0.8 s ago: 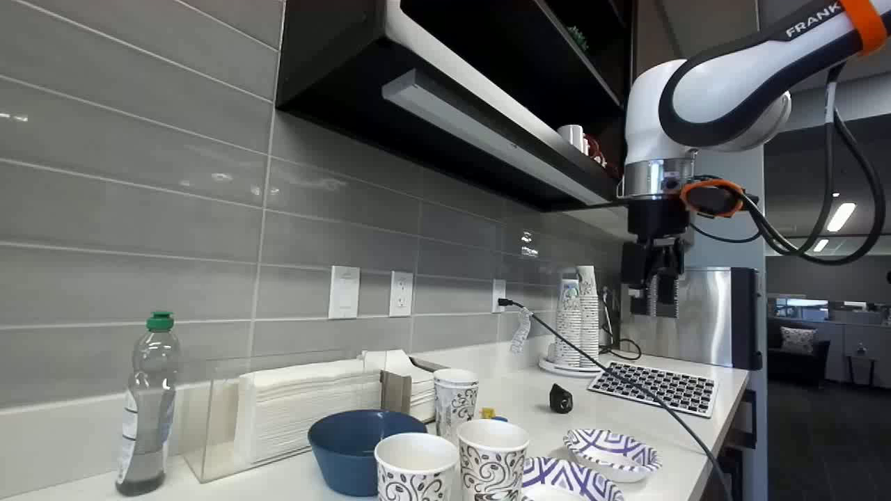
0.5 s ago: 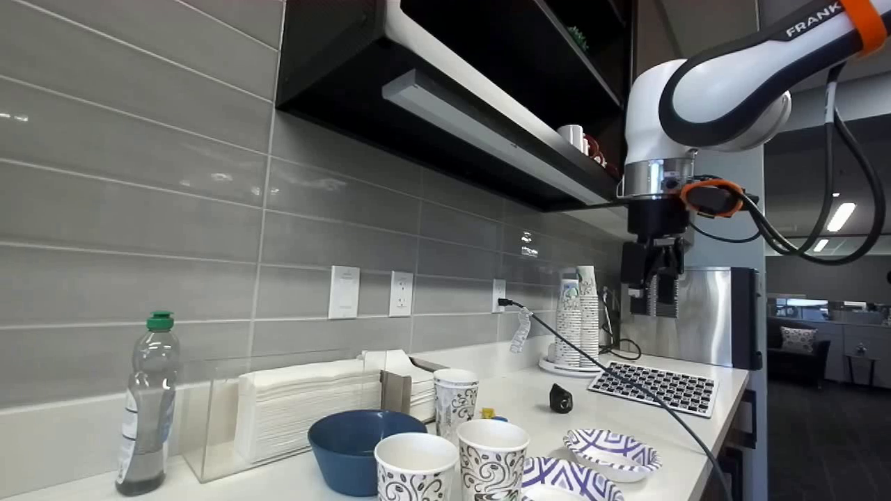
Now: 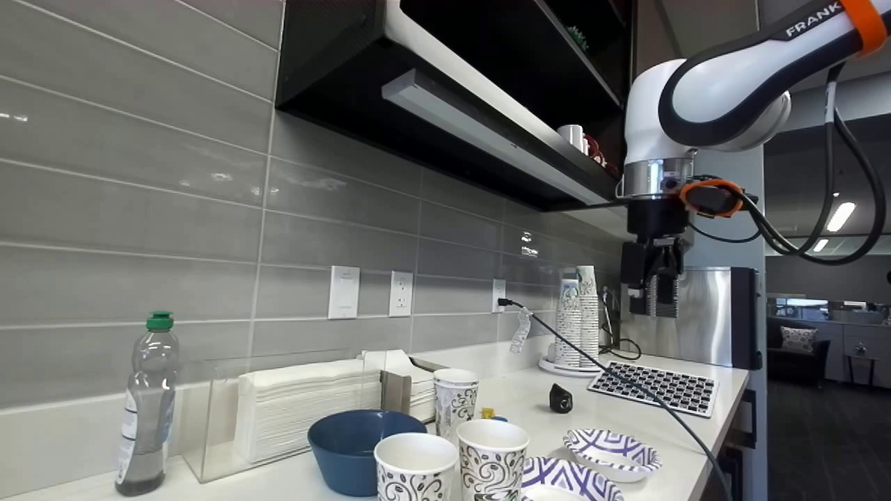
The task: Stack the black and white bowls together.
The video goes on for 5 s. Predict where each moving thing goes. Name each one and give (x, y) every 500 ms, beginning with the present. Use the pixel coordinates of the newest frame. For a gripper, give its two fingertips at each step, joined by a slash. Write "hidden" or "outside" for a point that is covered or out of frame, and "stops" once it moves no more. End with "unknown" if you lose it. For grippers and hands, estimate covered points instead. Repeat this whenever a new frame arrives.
gripper: (664, 302)/(639, 312) (655, 304)/(632, 318) (646, 284)/(624, 299) (646, 284)/(623, 299) (649, 295)/(627, 311) (658, 368)/(630, 382) (657, 407)/(621, 418) (662, 414)/(623, 424) (662, 456)/(608, 456) (648, 478)/(590, 468) (643, 490)/(587, 480)

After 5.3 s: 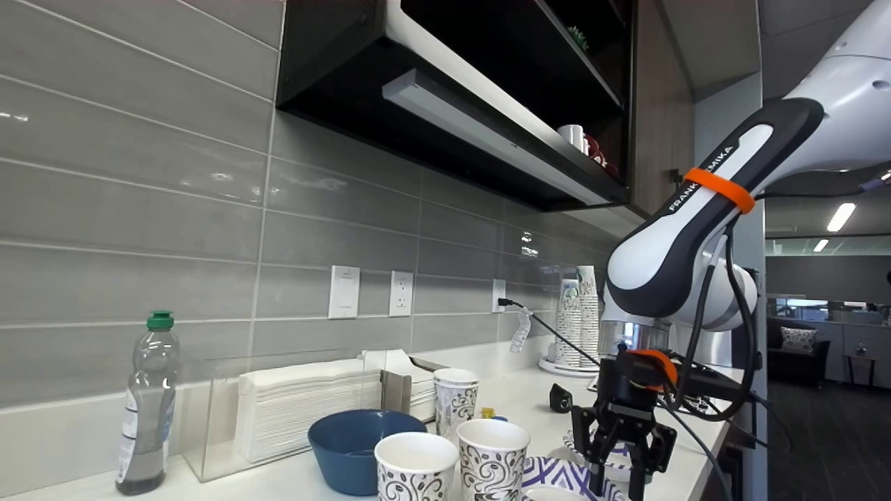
purple and white patterned paper bowl: (565, 494) (568, 494) (566, 479) (572, 448) (581, 414) (589, 389) (603, 409) (613, 425) (612, 433) (609, 441) (606, 449)
gripper: (634, 500)/(597, 493) (617, 496)/(608, 494) (607, 475)/(601, 474) (592, 434)/(589, 433) (607, 387)/(604, 386) (629, 388)/(626, 386) (646, 407)/(643, 406) (658, 427)/(654, 426) (650, 427)/(647, 425) (656, 436)/(636, 426) (662, 420)/(618, 401)

